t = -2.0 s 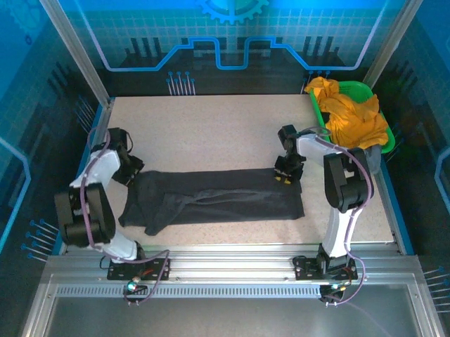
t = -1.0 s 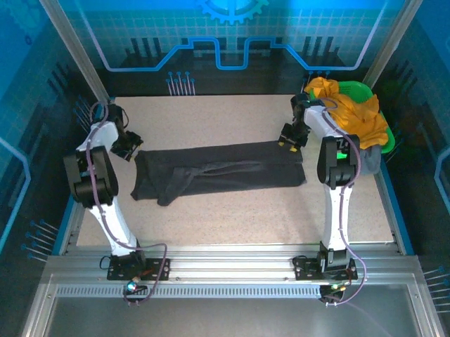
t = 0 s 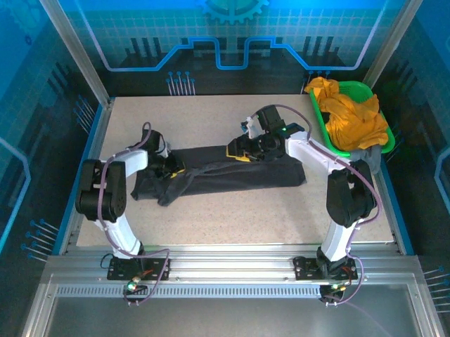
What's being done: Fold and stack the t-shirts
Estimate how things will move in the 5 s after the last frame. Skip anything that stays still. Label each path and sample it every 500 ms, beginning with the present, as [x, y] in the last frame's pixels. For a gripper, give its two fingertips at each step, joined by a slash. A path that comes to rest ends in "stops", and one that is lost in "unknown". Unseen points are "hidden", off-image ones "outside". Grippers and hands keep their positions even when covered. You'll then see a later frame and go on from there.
robot's left gripper: [180, 172]/[183, 170] [194, 183]/[194, 183] [201, 194]/[206, 190] [173, 187]/[179, 181] [151, 187]/[158, 181] [156, 190]/[160, 185] [159, 183]/[160, 183] [156, 162]/[156, 162] [157, 182]/[157, 182] [153, 186]/[158, 181] [156, 187]/[160, 183]
robot's right gripper: [227, 155]/[236, 158] [229, 154]/[237, 157] [232, 162]/[240, 165] [232, 166]/[240, 169] [230, 166]/[238, 169] [229, 164]/[237, 167] [228, 163]/[236, 166] [228, 162]/[236, 165] [231, 163]/[239, 167] stops

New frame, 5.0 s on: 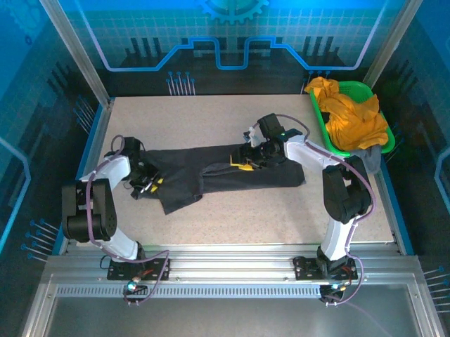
dark gray t-shirt: [214, 171] [214, 171] [214, 171] [214, 171] [215, 170] [216, 168] [217, 168] [217, 168] [217, 168] [223, 167] [236, 165]
robot's left gripper: [156, 187]/[160, 182] [158, 186]/[158, 186] [153, 186]/[158, 181] [157, 186]/[158, 185] [156, 174]/[156, 174] [156, 162]/[156, 162] [151, 159]/[151, 159] [149, 164]/[150, 163] [147, 161]/[152, 156] [171, 164]/[174, 161] [216, 122]/[219, 118]
robot's right gripper: [231, 164]/[239, 167] [231, 164]/[239, 167] [231, 164]/[239, 167] [231, 164]/[239, 167] [231, 163]/[239, 167] [233, 163]/[241, 167] [238, 164]/[245, 168] [248, 162]/[255, 165] [275, 148]/[279, 150] [284, 161]/[288, 162] [266, 209]/[272, 210]

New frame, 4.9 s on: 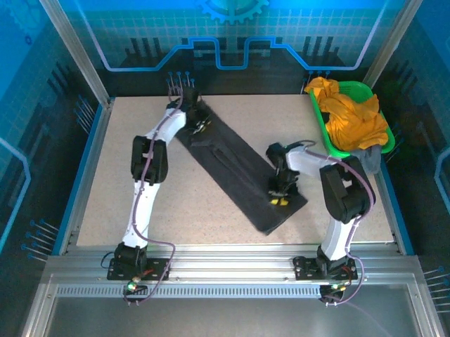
dark gray t-shirt: [236, 165] [238, 166] [238, 166] [238, 166] [238, 165] [237, 158] [236, 151] [236, 144] stops
robot's left gripper: [204, 128]/[207, 124] [235, 114]/[238, 106] [210, 142]/[216, 134] [207, 222]/[217, 215] [217, 229]/[221, 226] [216, 235]/[216, 235] [214, 196]/[214, 196] [214, 147]/[214, 147] [212, 139]/[215, 134] [204, 165]/[209, 156] [214, 180]/[218, 171]
robot's right gripper: [276, 203]/[281, 203] [243, 208]/[250, 210] [271, 211]/[283, 215] [265, 221]/[272, 223] [264, 222]/[265, 223] [263, 231]/[263, 231] [261, 194]/[262, 194] [258, 151]/[258, 152] [248, 132]/[256, 137] [260, 146]/[271, 153] [258, 172]/[268, 180]

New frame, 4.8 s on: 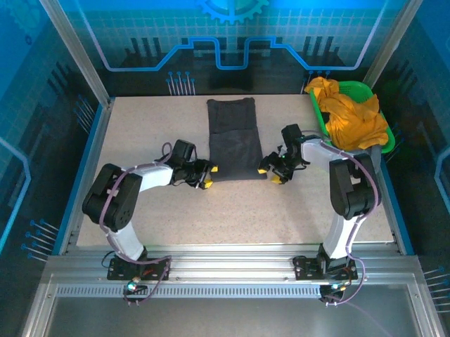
dark gray t-shirt: [236, 141] [235, 141] [231, 139] [231, 173] [231, 171] [231, 157] [231, 154] [231, 153] [210, 145] [165, 127] [144, 116]
robot's left gripper: [211, 181]/[216, 171] [218, 174]/[219, 171] [212, 161]/[213, 161] [208, 214]/[208, 214] [205, 179]/[205, 178] [207, 140]/[211, 132] [207, 165]/[214, 150] [234, 185]/[238, 166] [237, 166]/[237, 164] [164, 136]/[164, 134] [150, 128]/[151, 126]
robot's right gripper: [260, 172]/[271, 179] [258, 171]/[260, 173] [258, 160]/[259, 160] [258, 217]/[259, 217] [258, 182]/[258, 182] [250, 130]/[257, 137] [264, 136]/[274, 144] [265, 160]/[274, 170] [267, 159]/[276, 169] [263, 153]/[272, 162] [257, 147]/[265, 156]

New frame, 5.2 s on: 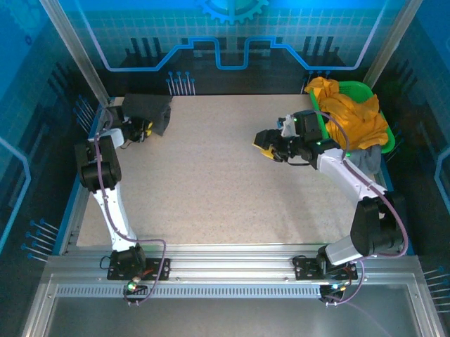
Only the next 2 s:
robot's left gripper: [151, 129]/[151, 125] [152, 135]/[156, 113] [125, 165]/[147, 149] [132, 174]/[156, 166] [140, 174]/[163, 170]
robot's right gripper: [253, 143]/[261, 150] [253, 126]/[268, 137] [289, 139]/[314, 146] [298, 168]/[324, 168] [296, 163]/[320, 163]

